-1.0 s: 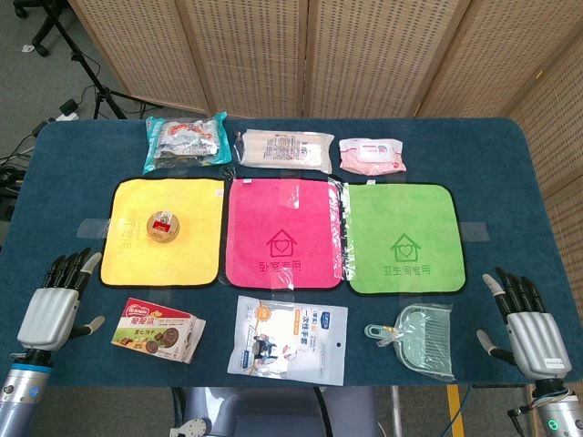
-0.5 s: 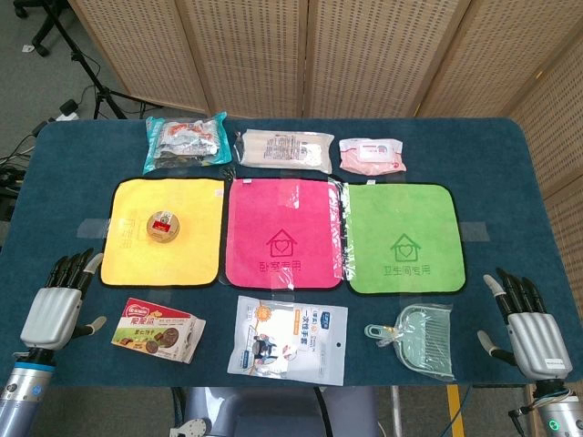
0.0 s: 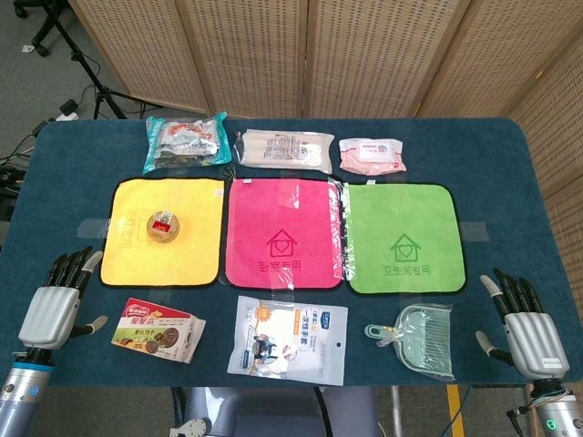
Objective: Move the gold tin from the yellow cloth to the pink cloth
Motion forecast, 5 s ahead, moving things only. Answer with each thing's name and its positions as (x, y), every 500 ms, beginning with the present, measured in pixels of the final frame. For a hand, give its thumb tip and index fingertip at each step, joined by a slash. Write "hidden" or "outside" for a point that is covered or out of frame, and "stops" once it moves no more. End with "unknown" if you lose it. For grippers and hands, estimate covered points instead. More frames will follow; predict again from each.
gold tin: (163, 227) (163, 227) (163, 227) (163, 227) (163, 227) (163, 227) (163, 227) (164, 227) (171, 227) (182, 227) (196, 228)
left robot hand: (107, 318)/(101, 252) (112, 307)/(97, 242) (125, 280)/(102, 221) (136, 250)/(116, 210) (139, 236)/(122, 206) (135, 228)/(120, 205) (138, 226)/(123, 207) (151, 225)/(137, 207) (162, 226)/(149, 207) (174, 230)/(161, 207) (189, 233)/(177, 209)

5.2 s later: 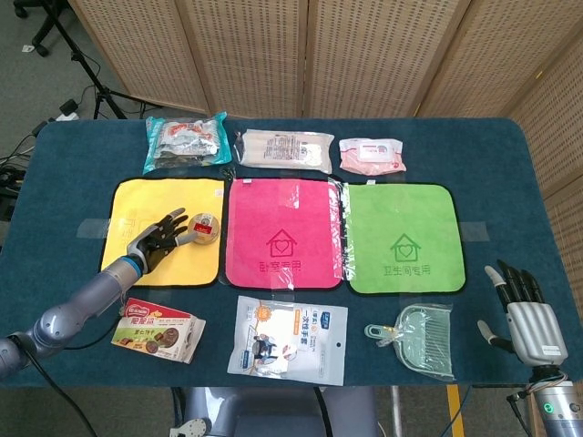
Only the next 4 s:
gold tin: (203, 229) (226, 230) (248, 229) (256, 228) (271, 228) (288, 230) (299, 231) stops
left robot hand: (197, 235)/(184, 209) (218, 240)/(207, 212) (240, 242)/(229, 213) (251, 239)/(239, 208) (267, 239)/(255, 208) (285, 242)/(272, 210) (292, 241)/(279, 206) (260, 233)/(248, 188) (195, 228)/(192, 166)
right robot hand: (479, 321)/(486, 267) (481, 320)/(488, 267) (482, 320)/(490, 266) (483, 320)/(492, 265) (485, 319)/(495, 265) (486, 319)/(496, 265) (488, 319)/(499, 264) (488, 320)/(500, 265) (482, 321)/(491, 266)

